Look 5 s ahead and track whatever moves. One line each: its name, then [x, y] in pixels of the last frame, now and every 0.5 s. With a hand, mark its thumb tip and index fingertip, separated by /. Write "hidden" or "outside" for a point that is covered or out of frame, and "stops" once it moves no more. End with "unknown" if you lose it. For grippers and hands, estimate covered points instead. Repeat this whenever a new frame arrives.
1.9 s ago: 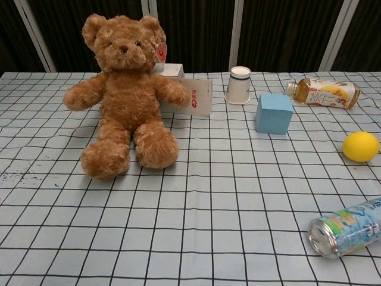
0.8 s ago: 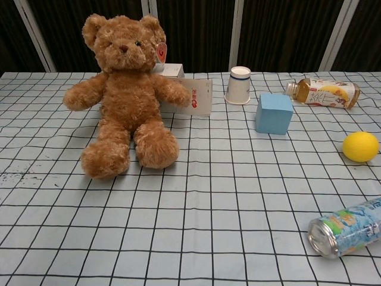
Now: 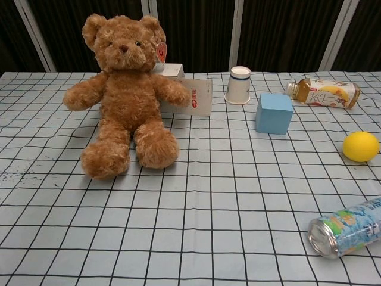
brown teddy bear: [127, 99] [127, 99] [127, 99] [127, 99] [127, 99] [127, 99] [122, 99] [121, 99] [121, 99] [128, 98] [117, 101]
robot hand: outside [38, 80]/[42, 77] [59, 94]/[62, 87] [77, 99]/[72, 88] [83, 96]/[77, 85] [85, 92]/[81, 82] [80, 94]/[79, 85] [79, 93]/[79, 85] [78, 87]/[77, 79] [85, 80]/[81, 74] [76, 92]/[75, 84]

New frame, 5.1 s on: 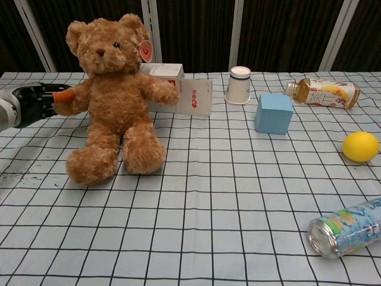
brown teddy bear: [114, 101] [124, 100] [126, 100] [124, 102] [133, 101] [123, 102] [125, 102] [124, 102] [129, 101] [126, 101] [119, 101]
robot hand: [73, 95]/[73, 87] [87, 90]/[85, 82] [90, 93]/[89, 85] [91, 96]/[90, 88] [100, 91]/[98, 82] [89, 99]/[89, 90] [88, 95]/[88, 87] [87, 94]/[88, 86] [94, 93]/[93, 83] [100, 94]/[93, 78] [34, 80]/[29, 48]

